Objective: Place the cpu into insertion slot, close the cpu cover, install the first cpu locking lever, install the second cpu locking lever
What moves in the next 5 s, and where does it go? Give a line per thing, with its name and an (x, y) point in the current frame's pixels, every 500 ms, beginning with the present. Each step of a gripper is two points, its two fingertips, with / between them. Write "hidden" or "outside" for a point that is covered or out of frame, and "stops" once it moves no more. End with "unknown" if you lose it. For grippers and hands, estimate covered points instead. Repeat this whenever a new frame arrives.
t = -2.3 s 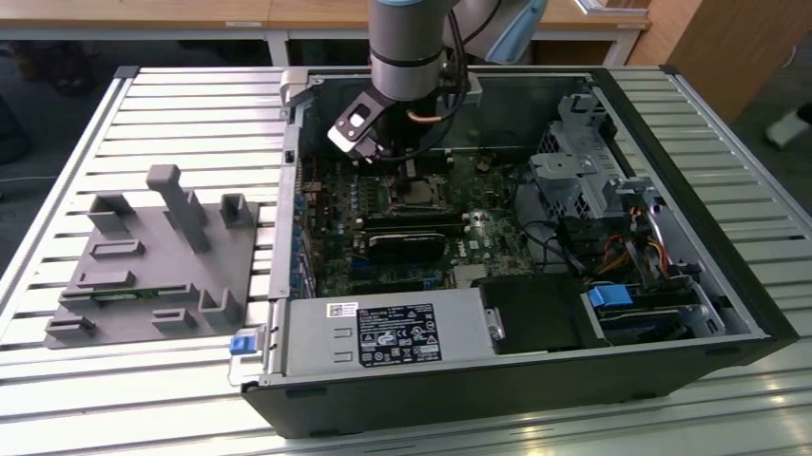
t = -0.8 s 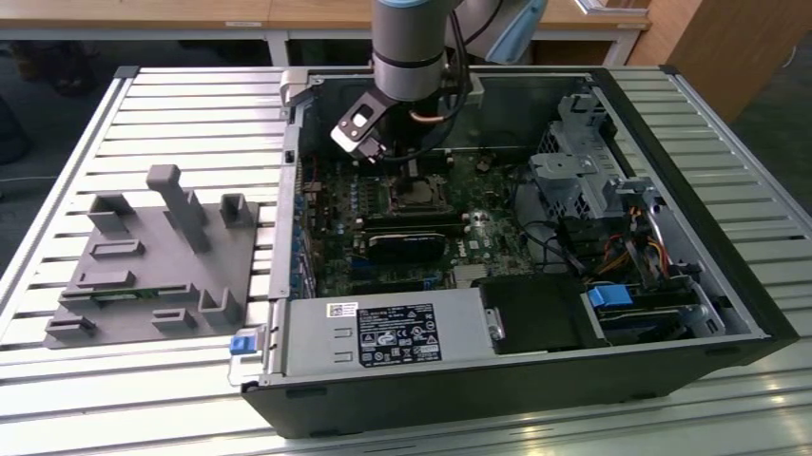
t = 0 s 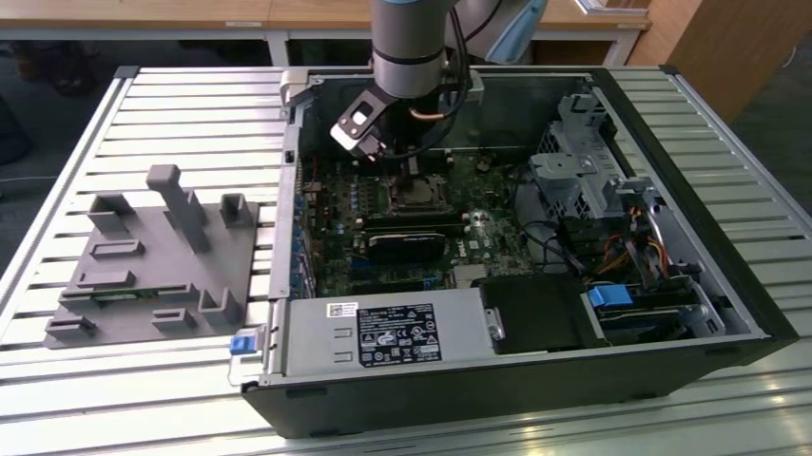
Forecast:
gripper: (407, 196)/(407, 196) (407, 194)/(407, 194) (408, 194)/(408, 193) (409, 194)/(409, 193) (410, 193)/(410, 193) (411, 193)/(411, 193) (411, 193)/(411, 193) (411, 192)/(411, 192) (411, 189)/(411, 189) (412, 184)/(412, 184) (412, 177)/(412, 177)

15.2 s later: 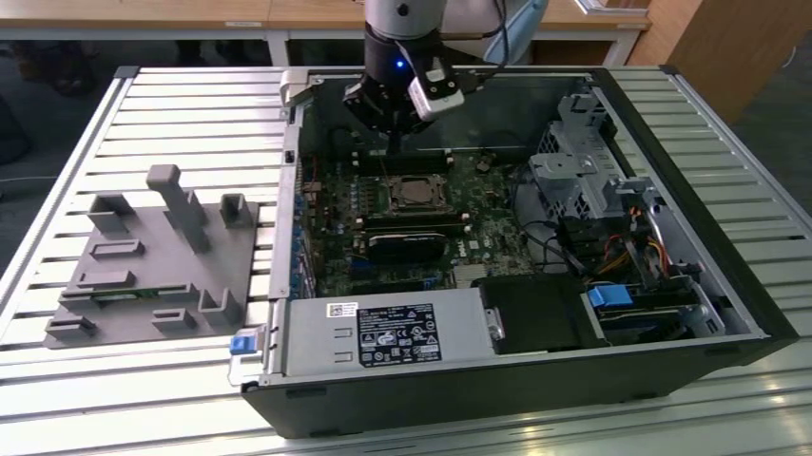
gripper: (396, 162)/(395, 162) (393, 163)/(392, 163) (389, 163)/(388, 163) (383, 164)/(383, 164) (380, 165)/(379, 165) (377, 166)/(377, 166) (375, 166)/(374, 166) (373, 166)/(372, 166) stops

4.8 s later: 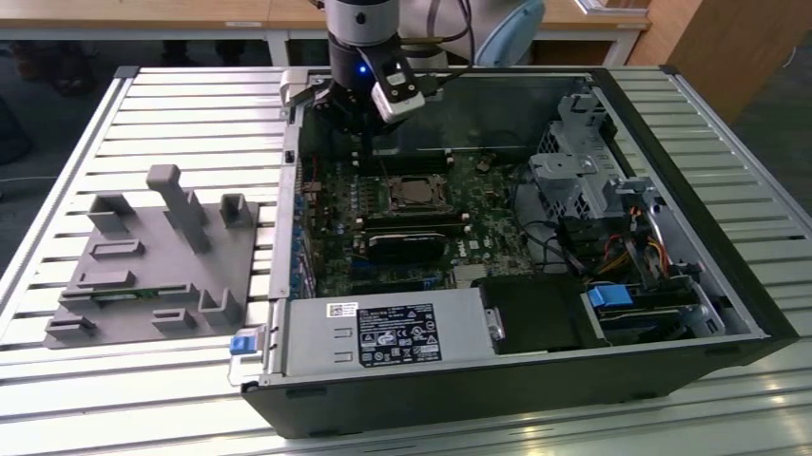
gripper: (369, 163)/(369, 163) (369, 161)/(368, 161) (368, 159)/(368, 159) (369, 158)/(368, 158) (371, 158)/(371, 158) (377, 158)/(376, 158) (386, 157)/(385, 157) (397, 157)/(397, 157) (404, 157)/(404, 157) stops

